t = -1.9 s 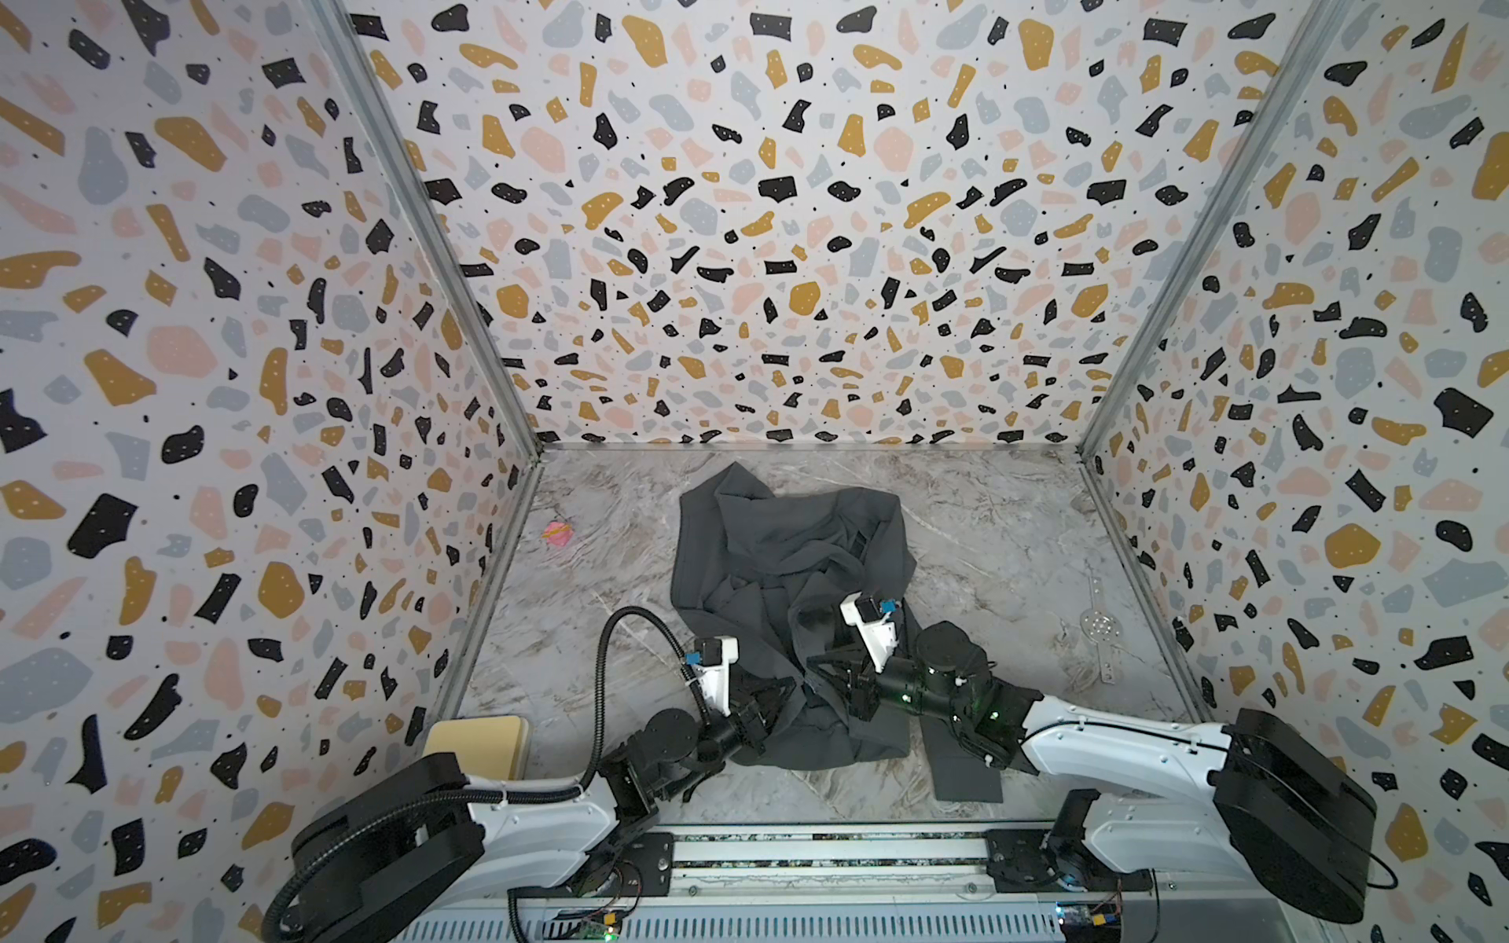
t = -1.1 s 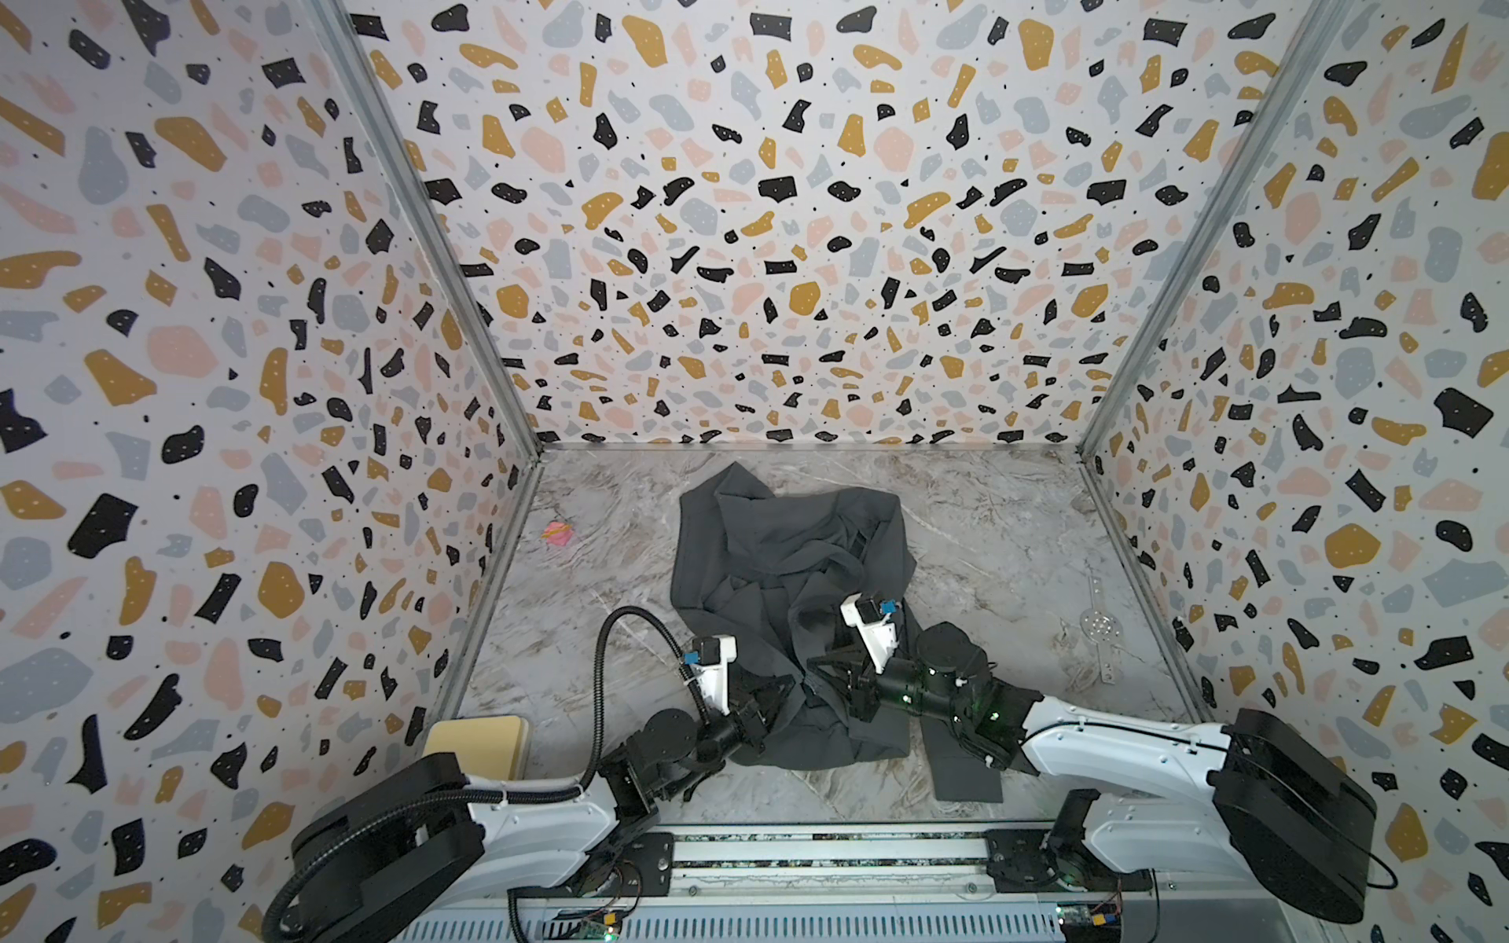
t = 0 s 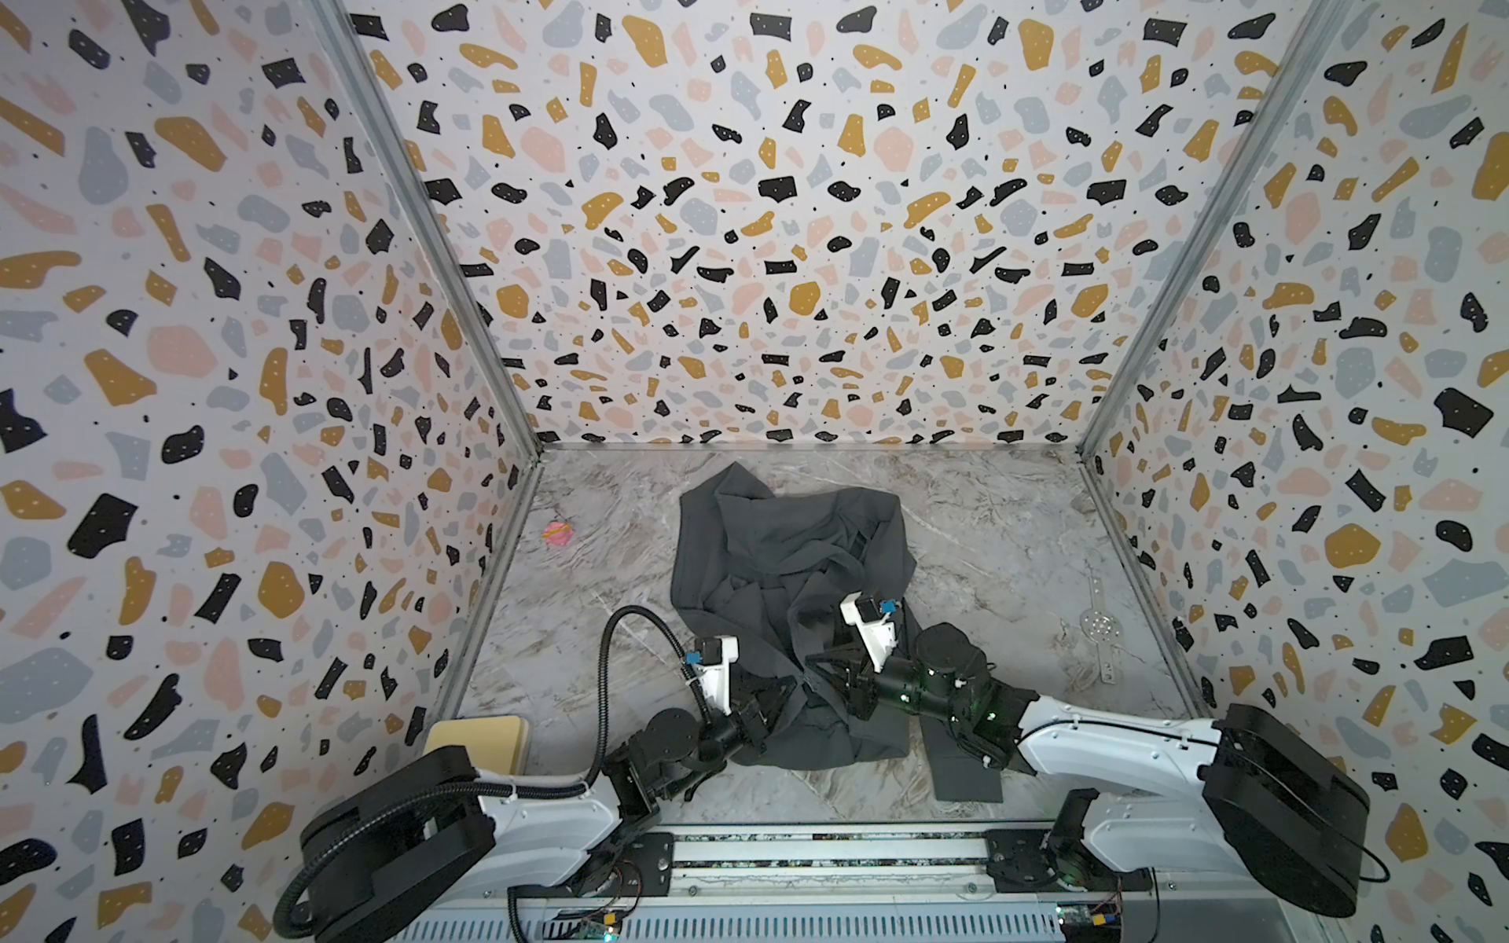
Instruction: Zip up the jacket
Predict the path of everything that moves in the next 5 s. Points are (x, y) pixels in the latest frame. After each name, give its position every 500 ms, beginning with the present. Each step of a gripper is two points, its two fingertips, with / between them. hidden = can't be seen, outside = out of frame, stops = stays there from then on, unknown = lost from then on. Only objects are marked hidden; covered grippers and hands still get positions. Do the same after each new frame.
robot's right gripper: (808, 660)/(809, 659) (807, 657)/(808, 656) (804, 653)/(805, 652) (802, 653)/(803, 652) (799, 651)/(800, 650) (797, 651)/(798, 650) (794, 650)/(794, 649) (793, 643)/(794, 643) (793, 643)/(793, 643) (800, 643)/(810, 636) (828, 635)/(842, 611)

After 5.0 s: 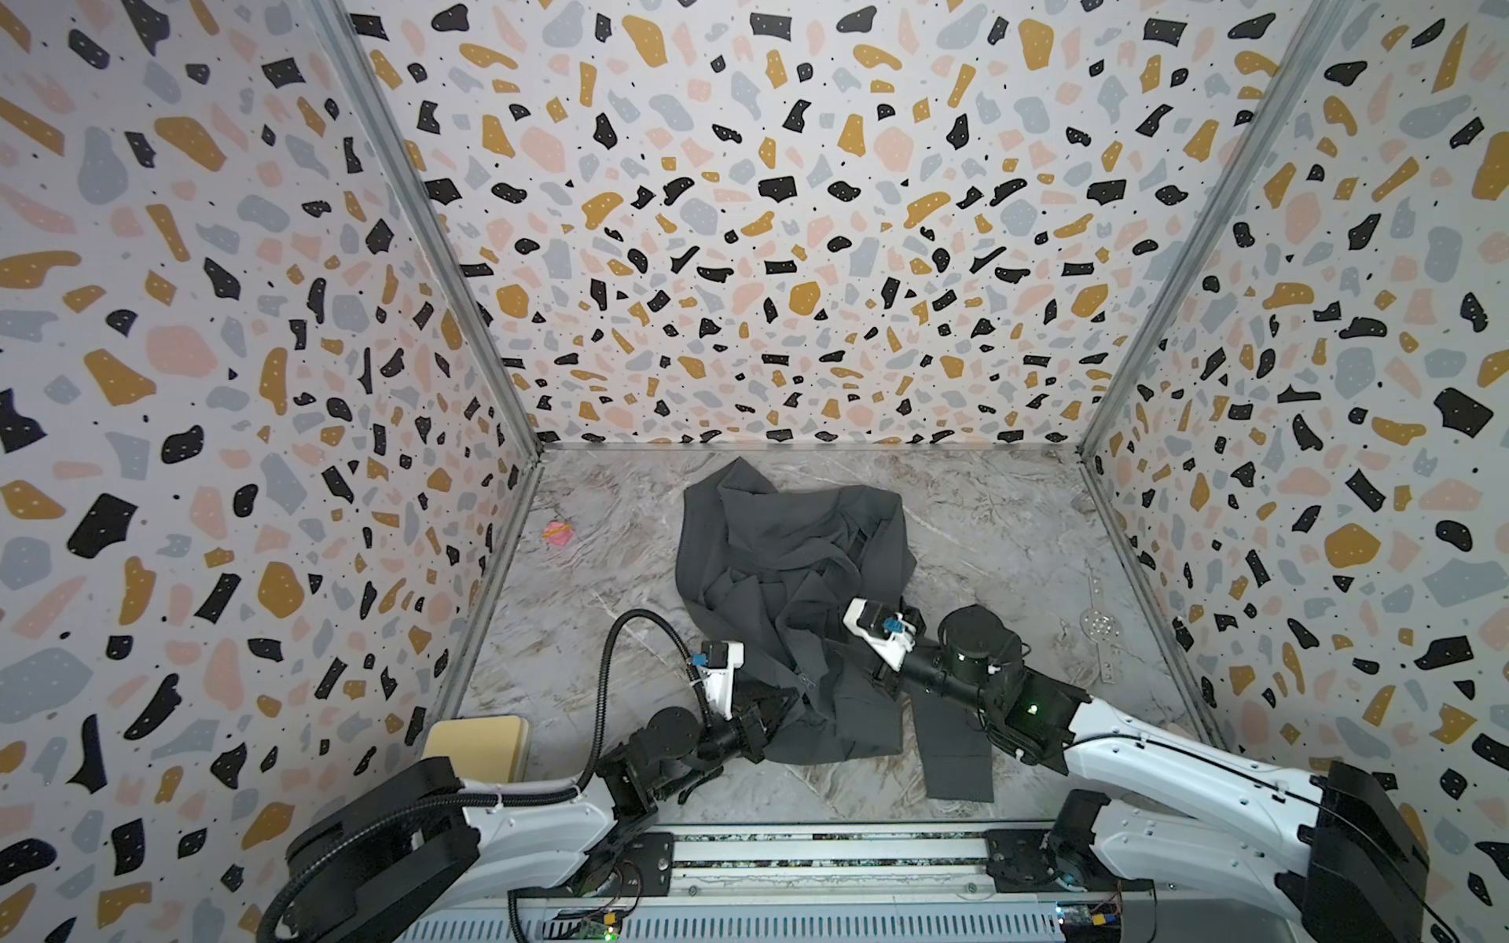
robot's right gripper: (827, 640)/(840, 614) (821, 716)/(821, 679) (816, 717)/(812, 681) (819, 694)/(818, 660) (815, 691)/(815, 657) (810, 689)/(810, 656) (809, 690)/(809, 661) (811, 692)/(810, 663) stops

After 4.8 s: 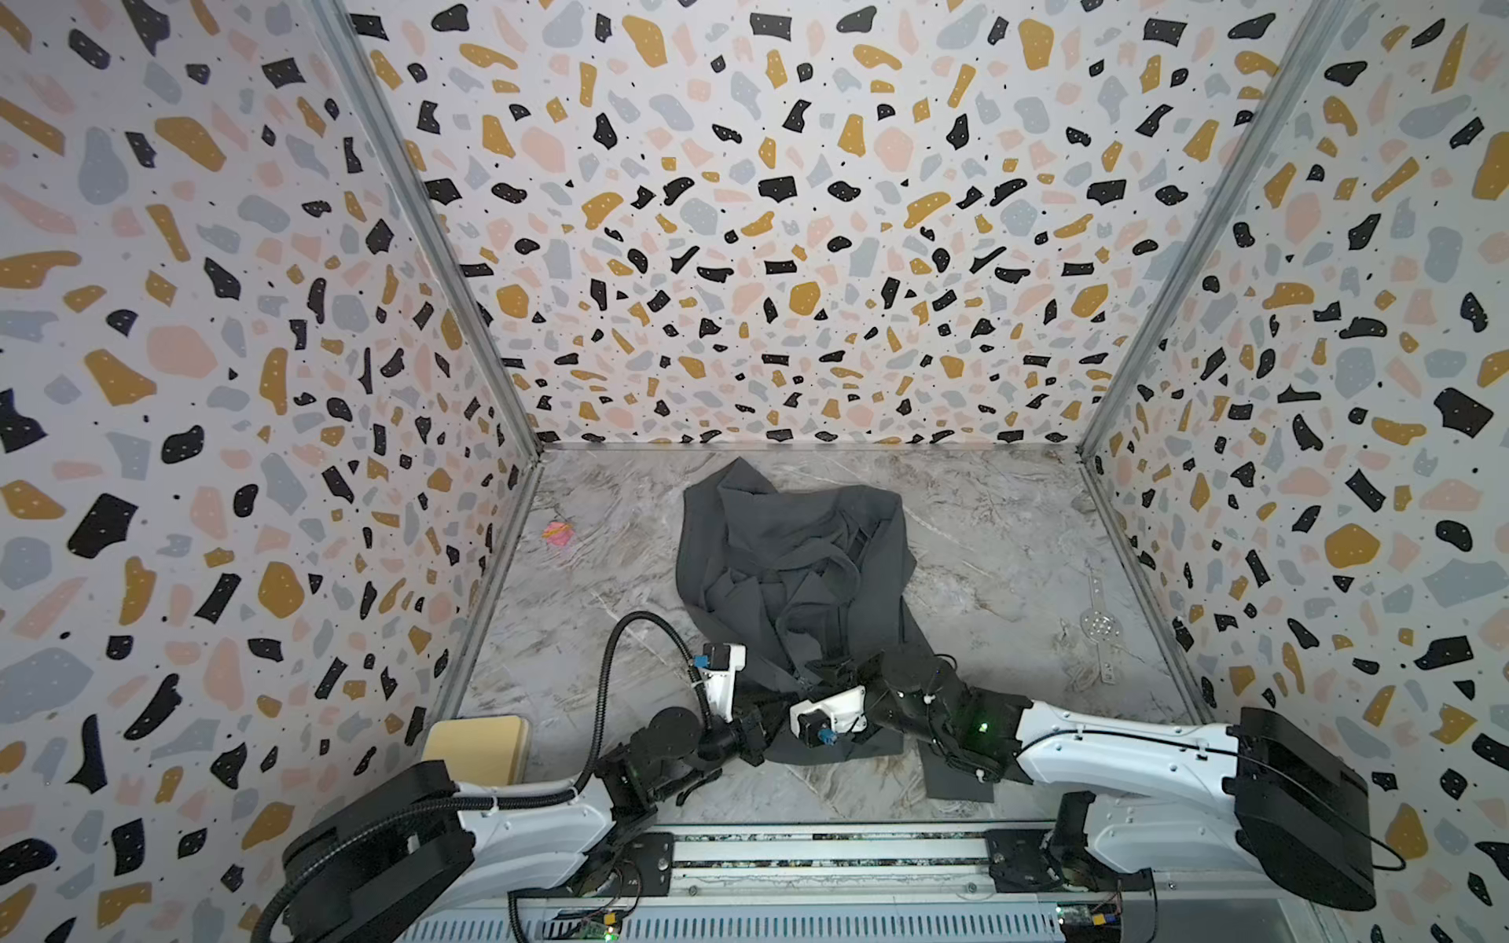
robot's left gripper: (796, 699)/(796, 699) (795, 699)/(796, 699) (794, 699)/(794, 700) (783, 689)/(798, 694) (776, 683)/(790, 687) (773, 679)/(785, 681) (771, 680)/(784, 682) (777, 686)/(781, 686) (773, 683)/(774, 683) stops
robot's right gripper: (808, 691)/(807, 668) (801, 685)/(801, 679) (798, 684)/(798, 684) (790, 683)/(790, 682) (784, 681)/(784, 681) (785, 682)/(785, 682) (783, 685)/(783, 685) (783, 685)/(783, 685) (776, 677)/(776, 677) (767, 667)/(767, 667) (765, 663)/(765, 663)

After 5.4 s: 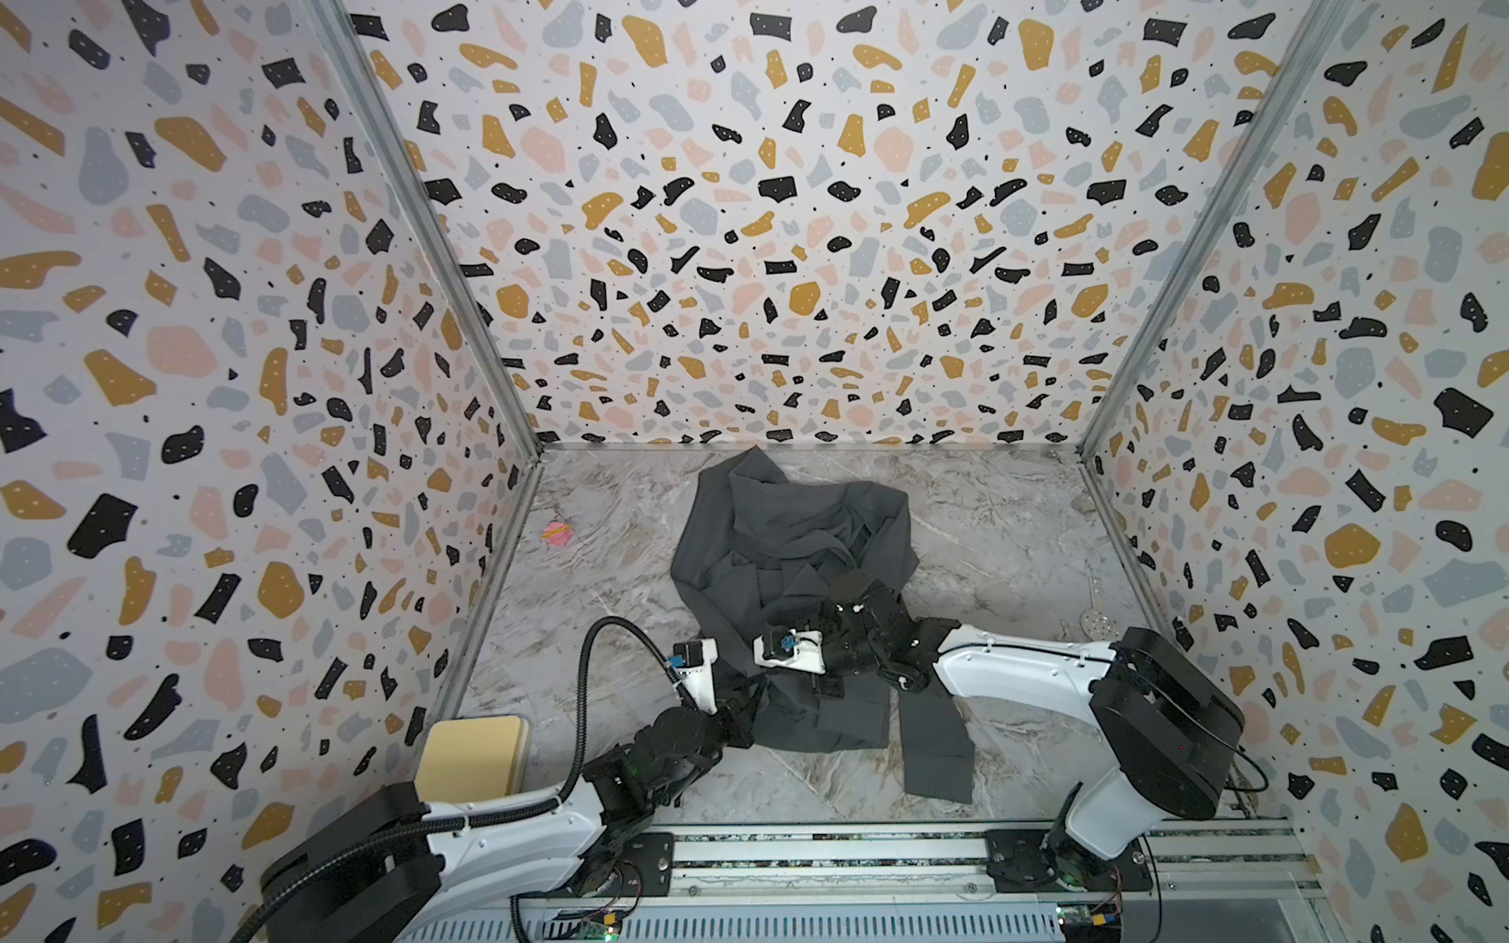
robot's right gripper: (768, 667)/(768, 667) (769, 631)/(769, 631) (769, 644)/(769, 644) (766, 649)/(766, 649) (765, 652)/(765, 652) (763, 654)/(763, 654) (764, 662)/(764, 662) (767, 658)/(767, 658) (752, 663)/(752, 663) (746, 666)/(746, 666) (754, 645)/(754, 645)

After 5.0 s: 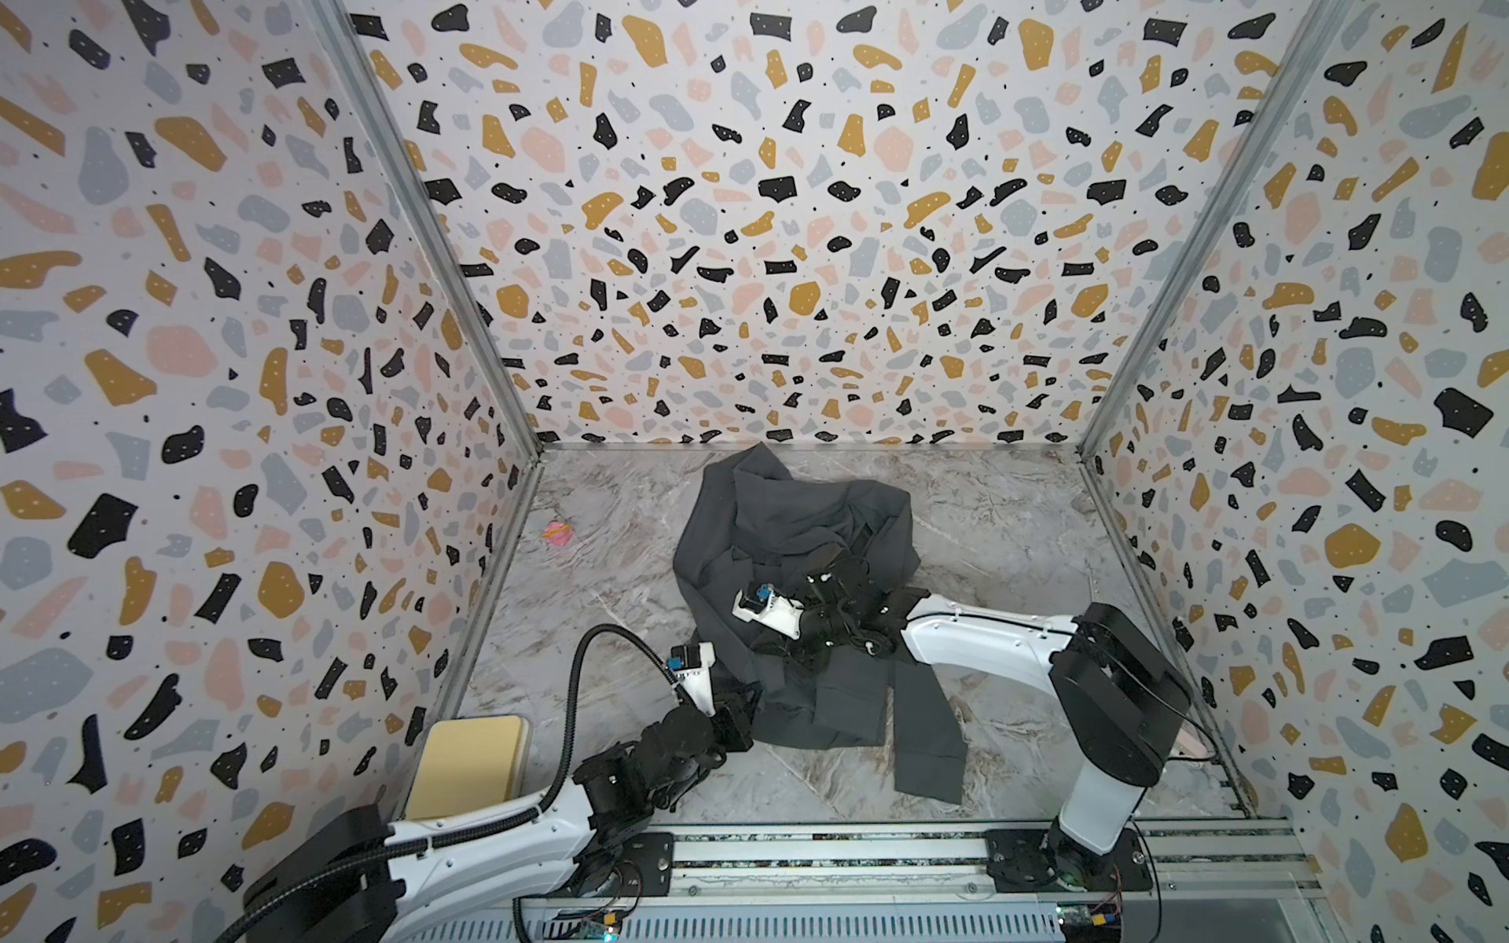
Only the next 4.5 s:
dark grey jacket: (811, 608) (820, 617) (831, 629) (845, 649) (851, 663) (851, 663) (853, 658) (850, 654) (869, 643) (889, 634)
robot's left gripper: (760, 690)/(761, 690) (764, 692)/(765, 692) (776, 724)/(777, 724) (780, 762)/(781, 762) (767, 772)/(768, 772) (786, 745)/(836, 750) (746, 671)/(805, 672) (708, 671)/(769, 668) (684, 651)/(737, 631) (745, 646)/(769, 636)
robot's right gripper: (753, 646)/(753, 646) (745, 583)/(745, 583) (775, 459)/(775, 459) (818, 447)/(818, 447) (843, 441)/(845, 440) (890, 451)/(921, 450) (926, 588)/(959, 597) (927, 585)/(927, 585) (1013, 526)/(1015, 526) (983, 534)/(1017, 542)

